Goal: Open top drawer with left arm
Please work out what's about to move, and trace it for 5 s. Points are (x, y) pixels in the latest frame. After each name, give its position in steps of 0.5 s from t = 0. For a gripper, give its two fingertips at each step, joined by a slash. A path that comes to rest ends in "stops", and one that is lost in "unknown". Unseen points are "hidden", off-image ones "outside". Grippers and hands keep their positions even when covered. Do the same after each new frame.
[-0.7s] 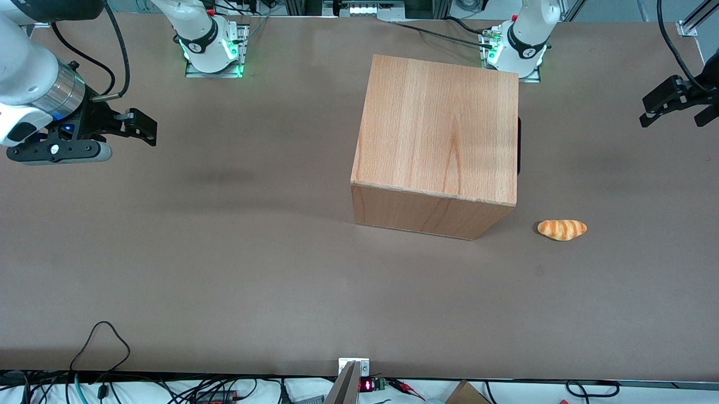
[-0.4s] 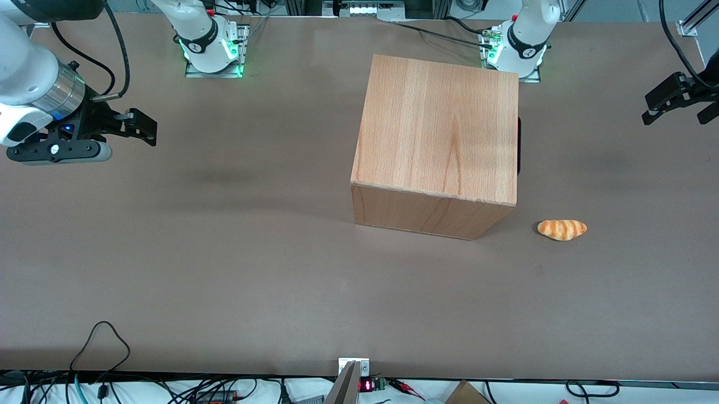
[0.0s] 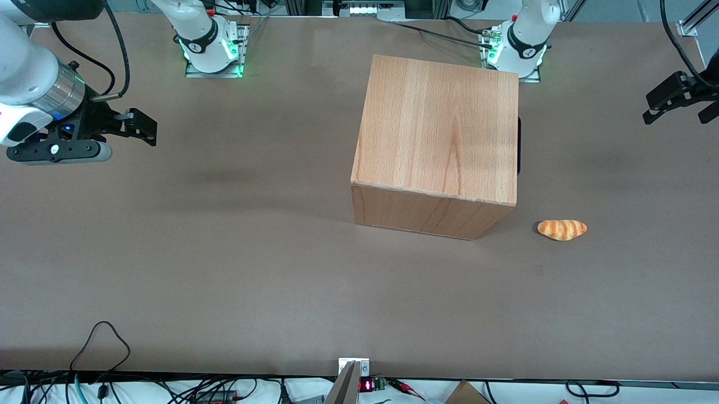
wooden top drawer: (457, 149) (457, 149) (457, 149) (457, 149) (457, 149) (457, 149) (460, 150) (473, 151) (500, 154) (524, 156) (541, 158)
right gripper: (646, 121)/(702, 121) (609, 135)/(642, 128) (572, 148)/(583, 136) (540, 157)/(545, 143) (522, 158)/(525, 145) (518, 155)/(520, 144) (520, 155)/(521, 146) (531, 159)/(533, 149) (558, 161)/(559, 152) (583, 161)/(584, 153) (603, 159)/(604, 152)

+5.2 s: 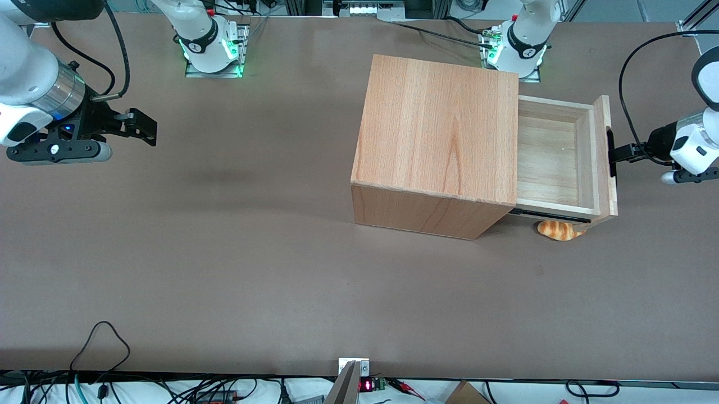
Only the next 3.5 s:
right gripper: (610, 158)/(611, 151) (629, 156)/(636, 147) (648, 151)/(664, 142) (646, 143)/(679, 140) (644, 135)/(693, 138) (648, 127)/(704, 131) (650, 128)/(706, 131) (642, 134)/(697, 137)

